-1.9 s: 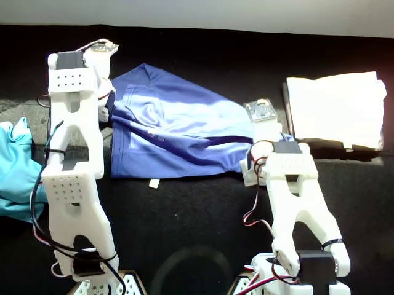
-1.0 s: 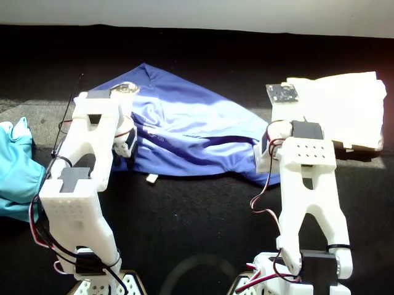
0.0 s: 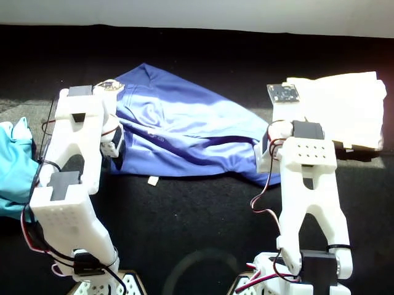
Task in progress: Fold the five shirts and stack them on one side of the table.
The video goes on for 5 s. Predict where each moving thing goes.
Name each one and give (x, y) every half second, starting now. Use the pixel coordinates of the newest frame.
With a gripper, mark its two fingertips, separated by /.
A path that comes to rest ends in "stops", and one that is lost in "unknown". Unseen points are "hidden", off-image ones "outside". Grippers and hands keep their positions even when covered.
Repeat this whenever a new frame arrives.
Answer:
blue T-shirt: (179, 130) (179, 130) (179, 130) (178, 130) (177, 129) (176, 129) (176, 129) (177, 129) (178, 129) (186, 123) (189, 133)
left gripper: (111, 160)/(98, 158) (116, 161)/(102, 159) (120, 162)/(105, 159) (115, 155)/(109, 154) (97, 152)/(91, 152) (92, 152)/(86, 151) (94, 152)/(88, 151) (94, 152)/(88, 151) (97, 151)/(91, 151) (107, 133)/(102, 132) (110, 129)/(104, 128)
right gripper: (266, 149)/(280, 147) (266, 149)/(280, 147) (266, 149)/(280, 147) (267, 149)/(282, 148) (266, 161)/(280, 160) (262, 170)/(276, 169) (261, 165)/(275, 163) (267, 167)/(280, 166) (273, 167)/(281, 167) (299, 139)/(305, 140) (307, 130)/(313, 131)

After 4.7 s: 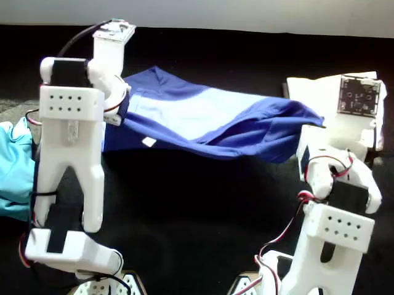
blue T-shirt: (191, 119) (189, 142) (186, 164) (184, 187) (186, 189) (188, 190) (191, 191) (194, 191) stops
left gripper: (113, 120)/(108, 119) (108, 134)/(102, 134) (102, 148)/(97, 148) (97, 162)/(91, 162) (87, 164)/(82, 164) (87, 163)/(81, 163) (94, 168)/(88, 168) (106, 176)/(101, 175) (116, 183)/(110, 181) (116, 183)/(110, 181) (113, 174)/(108, 172)
right gripper: (315, 121)/(321, 123) (301, 136)/(307, 137) (287, 151)/(293, 151) (273, 165)/(279, 165) (262, 169)/(276, 164) (259, 177)/(277, 170) (263, 191)/(281, 184) (270, 198)/(287, 191) (273, 205)/(291, 198) (269, 210)/(281, 204) (283, 191)/(289, 189)

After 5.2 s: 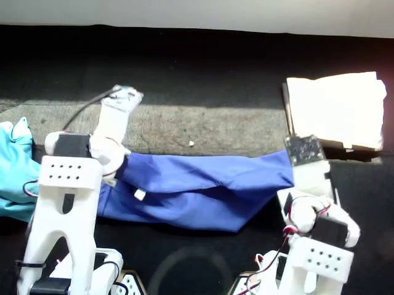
blue T-shirt: (195, 188) (190, 162) (200, 131) (210, 122) (211, 129) (214, 139) (221, 163) (226, 179) (227, 163) (227, 185) (225, 161)
left gripper: (111, 168)/(106, 166) (87, 111)/(81, 109) (68, 94)/(61, 93) (60, 92)/(50, 90) (42, 110)/(28, 106) (26, 126)/(10, 120) (19, 133)/(5, 129) (18, 143)/(3, 141) (22, 144)/(4, 142) (12, 155)/(1, 153) (32, 131)/(22, 129)
right gripper: (291, 179)/(297, 178) (320, 120)/(328, 121) (369, 63)/(378, 63) (392, 52)/(393, 50) outside outside outside outside outside outside (384, 25)/(393, 23)

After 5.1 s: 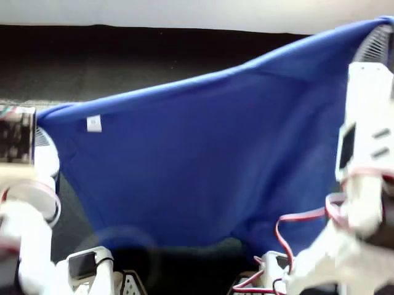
blue T-shirt: (225, 154) (191, 141) (190, 141) (192, 151) (196, 158) (201, 164) (203, 171) (203, 174) (203, 176) stops
left gripper: (37, 125)/(28, 122) (69, 87)/(62, 87) (76, 77)/(70, 78) (91, 104)/(85, 104) (97, 120)/(91, 120) (100, 144)/(94, 143) (101, 170)/(95, 169) (101, 186)/(94, 185) (100, 203)/(94, 202) (102, 212)/(96, 210) (104, 213)/(96, 210)
right gripper: (384, 25)/(393, 23) (300, 29)/(308, 28) (275, 39)/(282, 37) (257, 79)/(263, 77) (265, 89)/(271, 86) (281, 107)/(288, 104) (291, 132)/(297, 130) (291, 160)/(296, 158) (295, 178)/(301, 174) (299, 181)/(307, 177) (294, 187)/(307, 181)

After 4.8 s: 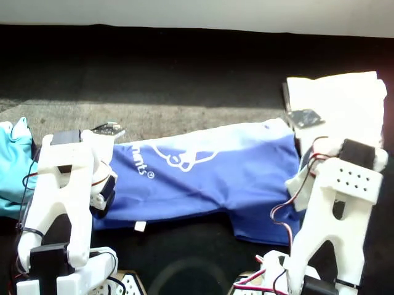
blue T-shirt: (203, 178) (203, 178) (203, 179) (202, 180) (201, 180) (199, 166) (198, 144) stops
left gripper: (102, 213)/(96, 211) (106, 212)/(95, 208) (109, 211)/(93, 204) (112, 188)/(94, 182) (114, 159)/(97, 156) (116, 146)/(102, 144) (114, 122)/(100, 120) (110, 115)/(96, 113) (109, 153)/(94, 151) (108, 162)/(94, 162) (107, 161)/(94, 162)
right gripper: (297, 184)/(309, 178) (290, 191)/(304, 184) (283, 198)/(298, 190) (272, 174)/(288, 167) (259, 140)/(275, 134) (250, 132)/(265, 127) (251, 104)/(266, 99) (261, 82)/(277, 77) (260, 85)/(277, 80) (250, 144)/(264, 137) (246, 161)/(260, 154)

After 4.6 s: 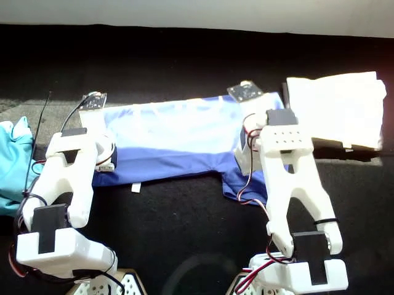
right gripper: (247, 158)/(262, 151) (245, 162)/(260, 155) (243, 166)/(258, 159) (241, 170)/(255, 163) (233, 178)/(244, 171) (235, 178)/(241, 174) (259, 167)/(265, 165) (269, 169)/(278, 166) (278, 154)/(289, 150) (263, 160)/(277, 154) (251, 179)/(264, 171)

